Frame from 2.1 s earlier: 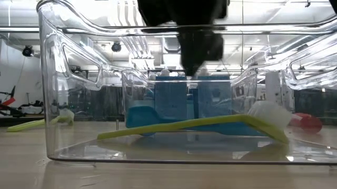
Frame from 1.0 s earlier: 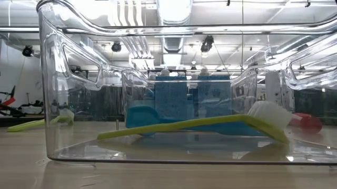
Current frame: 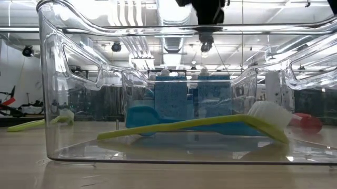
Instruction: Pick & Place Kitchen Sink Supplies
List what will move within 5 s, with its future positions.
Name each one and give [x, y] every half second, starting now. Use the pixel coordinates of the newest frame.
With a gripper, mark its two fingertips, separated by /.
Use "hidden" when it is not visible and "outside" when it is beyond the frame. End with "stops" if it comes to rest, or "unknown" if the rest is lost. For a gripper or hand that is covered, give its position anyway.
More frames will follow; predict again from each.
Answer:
robot's right gripper: [202, 39]/[203, 41] [199, 69]/[199, 71] [198, 81]/[197, 82] [199, 89]/[199, 90] [200, 89]/[200, 89] [200, 88]/[200, 88] [198, 88]/[197, 88] [199, 93]/[198, 93] [199, 93]/[199, 93] [195, 78]/[195, 78] [203, 36]/[204, 36]

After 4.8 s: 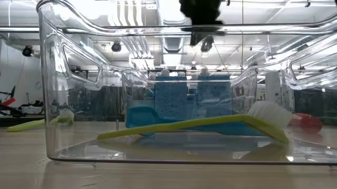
red and white dish brush: [296, 122] [296, 122] [296, 122] [296, 122] [295, 121] [294, 120] [301, 121] [302, 113] [291, 81] [259, 29] hidden
robot's right gripper: [192, 47]/[192, 47] [226, 33]/[228, 34] [265, 65]/[286, 67] [285, 98]/[307, 99] [284, 114]/[303, 116] [286, 121]/[303, 122] [288, 126]/[298, 127] [278, 119]/[282, 120] [259, 88]/[262, 89] [233, 33]/[235, 35] outside

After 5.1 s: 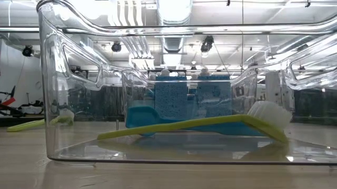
red and white dish brush: hidden [211, 0] [211, 2] [229, 24] [230, 46] [232, 59] [232, 81] [232, 102] [232, 115] stops
robot's left gripper: outside outside outside outside outside outside outside outside outside [94, 3]/outside [77, 45]/[84, 43]
robot's right gripper: outside outside [169, 6]/[174, 11] [175, 38]/[179, 41] [166, 61]/[172, 64] [169, 72]/[174, 75] [170, 76]/[178, 81] [154, 53]/[170, 65] outside/[129, 4] outside outside

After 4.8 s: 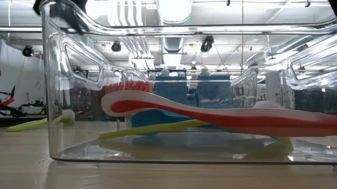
lime green dish brush: [45, 121] [45, 121] [45, 121] [45, 121] [46, 120] [54, 116] [63, 119] [71, 121] [73, 121] [73, 114] [88, 84]
robot's left gripper: [85, 30]/[91, 27] [63, 68]/[76, 65] [47, 99]/[65, 98] [42, 116]/[60, 115] [50, 120]/[59, 119] [66, 110]/[71, 108] [90, 87]/[91, 87] [69, 113]/[83, 110] [71, 125]/[84, 124] [81, 118]/[84, 117] [93, 91]/[95, 89]

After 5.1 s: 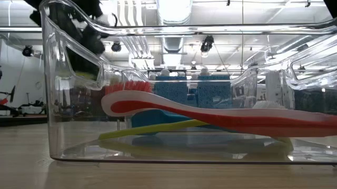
lime green dish brush: [91, 78] [106, 26] [126, 7] [158, 4] [179, 18] [183, 48] [176, 80] [171, 107] [170, 109] [170, 111] [170, 112]
robot's left gripper: [98, 82]/[100, 80] [118, 33]/[120, 30] [143, 12]/[144, 7] [170, 1]/outside [187, 24]/[187, 16] [187, 47]/[186, 39] [187, 71]/[186, 62] [199, 65]/[197, 47] [227, 12]/outside outside outside

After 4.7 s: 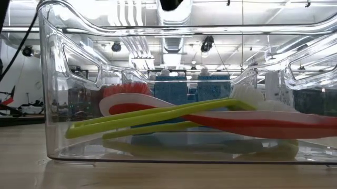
robot's left gripper: outside outside outside outside [101, 5]/[101, 5] [91, 26]/[91, 26] [91, 45]/[90, 45] [90, 53]/[90, 53] [90, 48]/[90, 48] [89, 53]/[89, 53] [89, 55]/[89, 55]
robot's right gripper: outside outside outside outside [225, 5]/[225, 5] [243, 10]/[243, 10] [260, 17]/[260, 17] [260, 41]/[260, 41] [264, 37]/[264, 37] [272, 29]/[272, 29] [270, 41]/[270, 41]

